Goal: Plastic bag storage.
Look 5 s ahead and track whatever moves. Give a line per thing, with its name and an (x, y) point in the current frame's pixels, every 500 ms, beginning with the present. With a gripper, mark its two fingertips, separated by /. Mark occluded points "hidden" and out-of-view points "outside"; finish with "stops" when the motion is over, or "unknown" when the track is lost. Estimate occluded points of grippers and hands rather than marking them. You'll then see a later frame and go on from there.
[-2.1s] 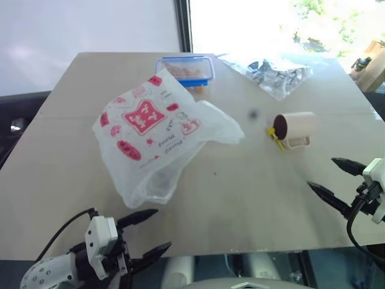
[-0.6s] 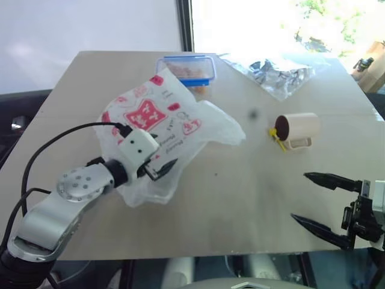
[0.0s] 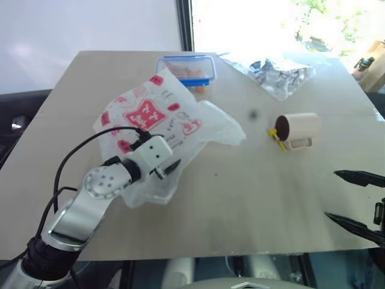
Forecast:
white plastic bag with red print: (158, 136) (158, 135) (158, 133) (157, 132) (158, 131) (159, 129) (163, 124) (162, 114) (162, 114) (161, 114) (154, 111)
pale pink mug: (297, 128) (297, 128) (297, 128) (297, 128) (297, 128) (297, 128) (297, 128) (297, 128) (300, 128) (286, 129) (207, 132)
small yellow plastic scoop: (276, 137) (276, 137) (276, 137) (276, 137) (276, 137) (276, 137) (276, 137) (276, 137) (257, 125) (231, 110) (228, 111)
left gripper: (162, 136)/(181, 160) (164, 146)/(167, 150) (154, 97)/(158, 100) (156, 113)/(168, 126) (161, 142)/(174, 159) (158, 128)/(167, 139) (153, 103)/(158, 107) (154, 74)/(158, 76) (158, 75)/(162, 78) (160, 76)/(163, 78) (156, 73)/(160, 76)
right gripper: (334, 172)/(324, 213) (319, 164)/(309, 205) (308, 149)/(290, 177) (301, 151)/(284, 182) (302, 158)/(287, 196) (300, 156)/(285, 194) (295, 152)/(278, 186) (299, 145)/(282, 165) (300, 145)/(290, 154) (279, 148)/(276, 152) (209, 155)/(206, 161)

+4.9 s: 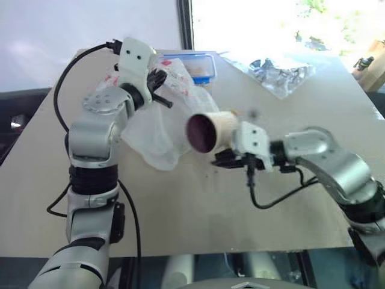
white plastic bag with red print: (158, 110) (137, 114) (125, 114) (126, 112) (128, 110) (126, 111) (122, 115) (118, 119) (126, 113) (125, 113) (125, 116)
pale pink mug: (214, 132) (182, 128) (226, 69) (213, 92) (219, 52) (233, 65) (228, 86) (213, 109) (217, 111) (191, 113) (165, 114)
small yellow plastic scoop: (229, 111) (226, 111) (219, 111) hidden (225, 102) (227, 103) hidden (154, 151) (152, 168) (164, 171) (169, 173)
left gripper: (162, 70)/(166, 73) (131, 84)/(135, 86) (125, 87)/(128, 89) (118, 81)/(121, 83) (116, 75)/(120, 77) (115, 75)/(119, 76) (102, 78)/(106, 80) (92, 84)/(96, 85) (109, 75)/(113, 77) (156, 82)/(159, 85) (167, 96)/(170, 99)
right gripper: (214, 156)/(211, 163) (186, 151)/(183, 157) (215, 90)/(213, 93) (204, 110)/(202, 113) (204, 69)/(202, 72) (220, 82)/(218, 85) (216, 102)/(214, 105) (210, 129)/(208, 132) (211, 137)/(208, 140) (191, 135)/(188, 138) (161, 134)/(159, 138)

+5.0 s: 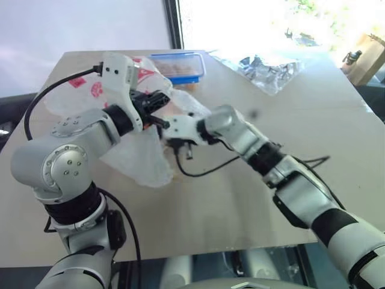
white plastic bag with red print: (125, 116) (128, 121) (126, 122) (124, 124) (124, 122) (126, 120) (133, 121) (128, 120) (127, 120) (131, 128) (132, 132)
pale pink mug: (165, 114) (149, 115) (145, 115) (144, 116) (143, 116) (142, 116) (146, 115) (144, 115) (144, 115) (144, 115) hidden
small yellow plastic scoop: (169, 173) (165, 168) (164, 167) (164, 167) (165, 159) (167, 142) hidden (142, 134) (142, 134) (142, 134) hidden
left gripper: (167, 96)/(170, 99) (147, 93)/(150, 96) (127, 90)/(130, 94) (116, 97)/(119, 100) (120, 91)/(123, 94) (133, 84)/(136, 87) (134, 89)/(137, 92) (144, 89)/(147, 92) (144, 89)/(147, 91) (136, 117)/(139, 121) (134, 208)/(137, 214)
right gripper: (161, 134)/(159, 138) (176, 117)/(175, 139) (186, 136)/(183, 161) (179, 162)/(175, 176) (174, 159)/(172, 162) (176, 139)/(173, 145) (181, 117)/(172, 134) (220, 95)/(208, 109) (206, 105)/(203, 109) (209, 100)/(206, 104) (205, 100)/(203, 103)

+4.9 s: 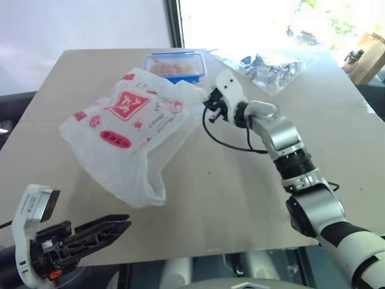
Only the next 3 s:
white plastic bag with red print: (132, 132) (133, 131) (142, 86) (212, 68) (231, 99) (231, 132) (228, 137)
pale pink mug: hidden hidden (173, 109) hidden (235, 112) hidden hidden
left gripper: (129, 216)/(132, 223) (156, 178)/(160, 180) (65, 30)/(70, 30) (103, 0)/(108, 0) (161, 40)/(165, 42) (176, 144)/(182, 149) (148, 174)/(167, 188)
right gripper: (205, 100)/(203, 103) (205, 100)/(202, 103) (231, 38)/(228, 41) (337, 7)/(334, 11) (326, 84)/(324, 88) (313, 154)/(306, 161) (337, 176)/(315, 196)

